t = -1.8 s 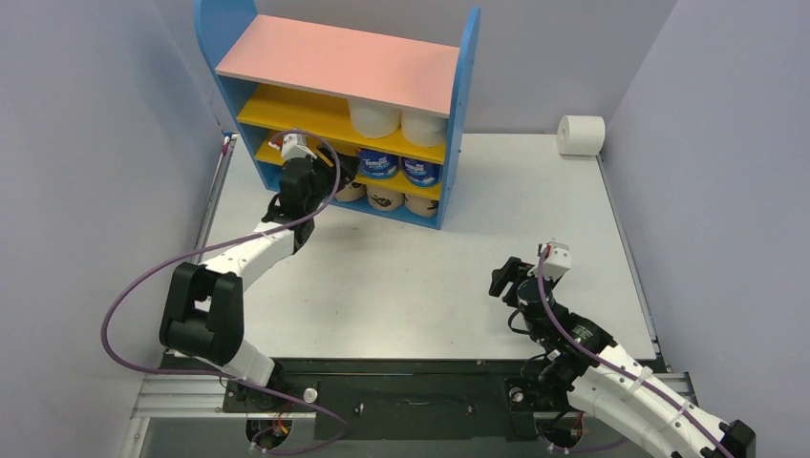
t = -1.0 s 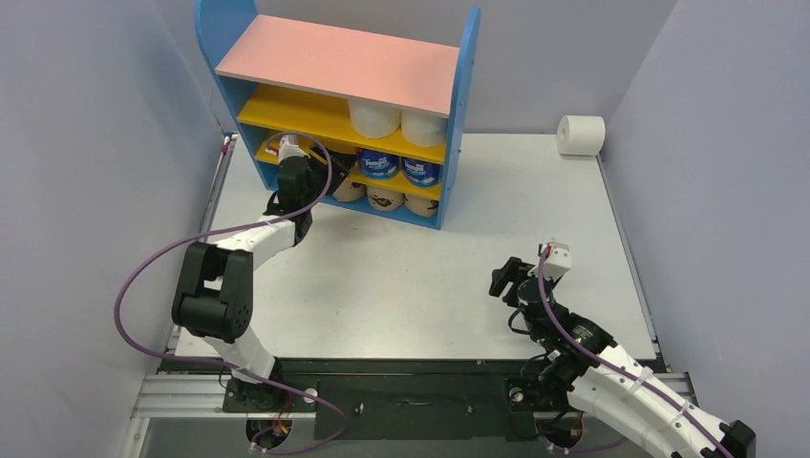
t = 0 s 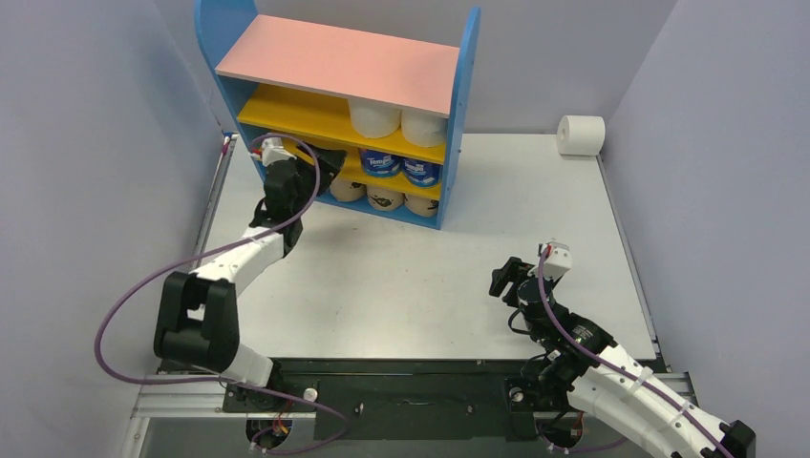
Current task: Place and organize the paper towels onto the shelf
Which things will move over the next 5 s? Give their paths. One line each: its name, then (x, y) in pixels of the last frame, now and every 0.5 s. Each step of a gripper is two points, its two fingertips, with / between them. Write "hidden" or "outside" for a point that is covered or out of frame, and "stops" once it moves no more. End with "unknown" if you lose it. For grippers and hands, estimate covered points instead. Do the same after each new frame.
robot's left gripper: (334, 165)/(345, 151) (336, 204)/(363, 188) (315, 237)/(345, 221) (314, 260)/(343, 241) (324, 271)/(353, 253) (328, 270)/(357, 256) (332, 269)/(359, 255) (335, 268)/(362, 253) (337, 269)/(364, 255) (339, 272)/(366, 258) (342, 276)/(369, 262)
robot's right gripper: (495, 272)/(517, 278) (494, 270)/(518, 277) (493, 268)/(518, 276) (536, 205)/(556, 223) (587, 160)/(597, 182) (592, 129)/(600, 150) (583, 120)/(590, 141) (555, 121)/(563, 141) (562, 128)/(569, 147) (607, 109)/(615, 131) (598, 116)/(607, 137)

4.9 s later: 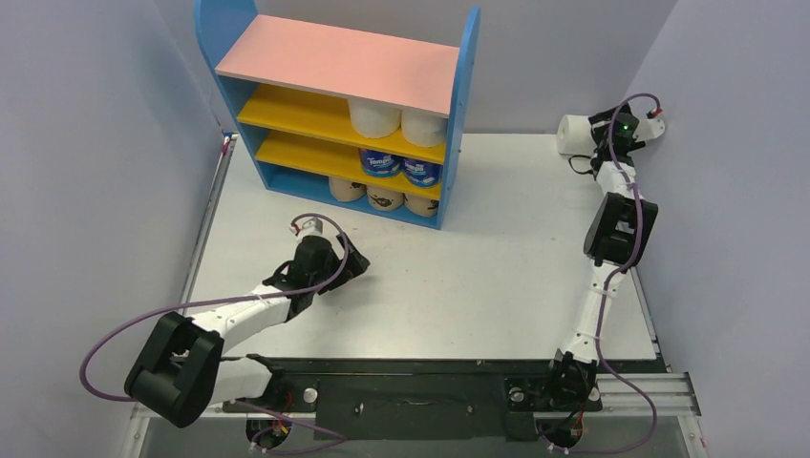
plain white paper roll: (581, 135) (569, 132) (550, 130) (515, 140) (505, 149) (507, 147) stops
robot's right gripper: (601, 112)/(610, 133) (592, 109)/(599, 128) (563, 112)/(570, 130) (525, 123)/(532, 139) (538, 115)/(547, 137) (509, 152)/(518, 174) (513, 134)/(522, 156) (515, 128)/(525, 150) (515, 126)/(526, 146) (512, 128)/(519, 145) (510, 133)/(513, 142)

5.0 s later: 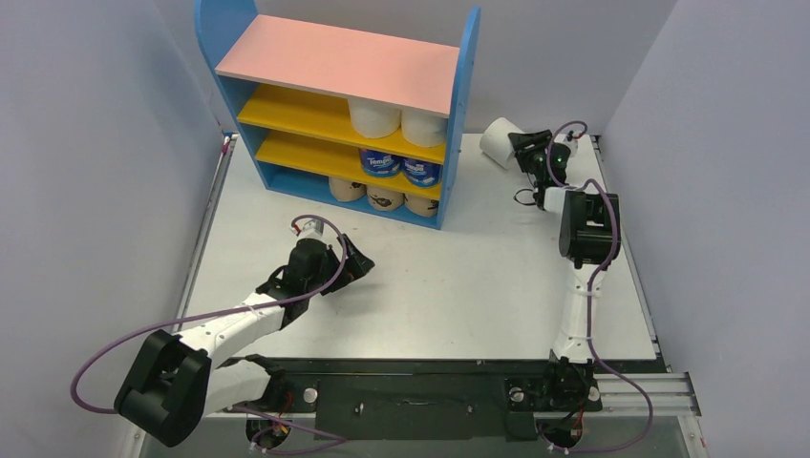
plain white paper roll: (504, 142) (503, 174) (489, 211) (444, 261) (406, 262) (396, 273) stops
robot's left gripper: (348, 276)/(373, 263) (345, 267)/(369, 256) (338, 274)/(362, 262) (320, 271)/(346, 256) (301, 273)/(326, 255) (297, 278)/(324, 260) (302, 280)/(329, 262) (321, 278)/(348, 262) (358, 269)/(387, 260) (370, 273)/(396, 268) (373, 273)/(390, 269)
robot's right gripper: (510, 134)/(513, 143) (516, 162)/(521, 171) (499, 212)/(512, 216) (423, 270)/(438, 263) (384, 277)/(395, 266) (380, 284)/(391, 272) (374, 290)/(394, 269) (417, 251)/(448, 239) (457, 254)/(487, 254) (463, 254)/(493, 256) (466, 253)/(495, 256)

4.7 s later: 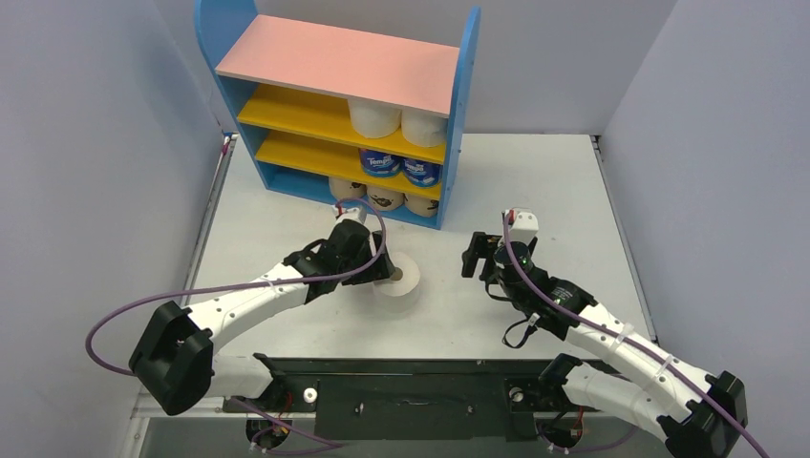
plain white paper roll: (397, 277) (397, 277) (398, 277) (399, 277) (374, 253) (337, 189) (318, 147) (315, 128) (314, 122) stops
robot's left gripper: (371, 273)/(394, 269) (374, 272)/(390, 269) (376, 273)/(392, 270) (379, 276)/(391, 274) (363, 263)/(374, 260) (304, 187)/(313, 179) (293, 150)/(301, 141) (291, 130)/(299, 121) (292, 127)/(299, 117) (291, 118)/(299, 108) (292, 116)/(302, 103)

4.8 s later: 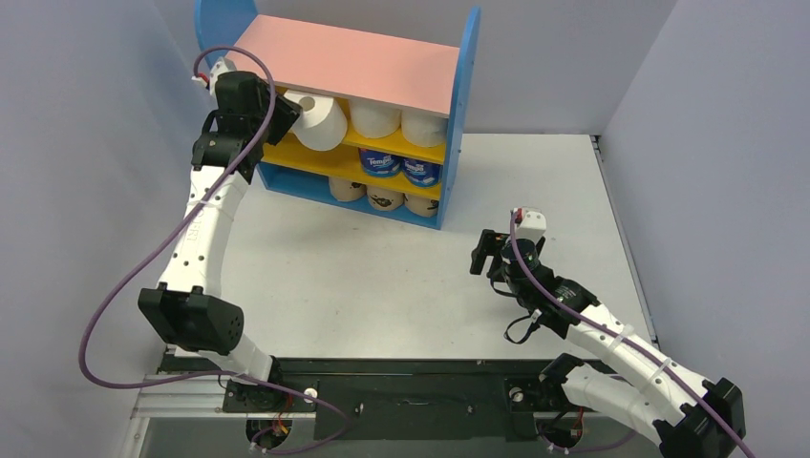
robot's left gripper: (292, 116)/(299, 106) (296, 109)/(307, 94) (295, 109)/(308, 92) (284, 126)/(305, 103) (288, 168)/(316, 155) (294, 150)/(328, 145) (300, 135)/(333, 131) (303, 133)/(335, 128) (304, 125)/(334, 120) (297, 126)/(329, 119) (292, 124)/(297, 120)

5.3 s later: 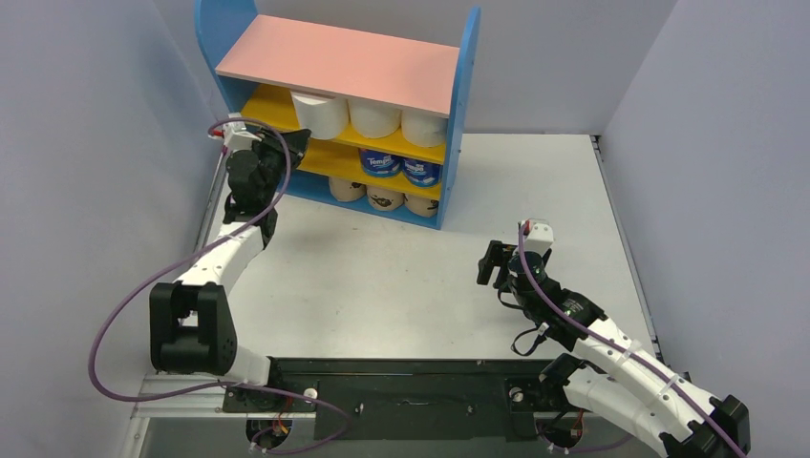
robot's left gripper: (307, 130)/(308, 129) (312, 125)/(312, 125) (313, 120)/(313, 120) (313, 116)/(313, 116) (314, 114)/(314, 114) (300, 124)/(303, 119) (267, 144)/(283, 130) (258, 211)/(288, 189) (260, 254)/(295, 241) (258, 248)/(292, 239) (264, 239)/(298, 233)
robot's right gripper: (481, 262)/(509, 266) (481, 262)/(509, 266) (481, 262)/(509, 266) (482, 263)/(509, 267) (482, 263)/(509, 267) (482, 263)/(509, 267) (482, 262)/(510, 266) (483, 246)/(510, 256) (499, 235)/(525, 250) (517, 229)/(543, 250) (549, 219)/(573, 242)

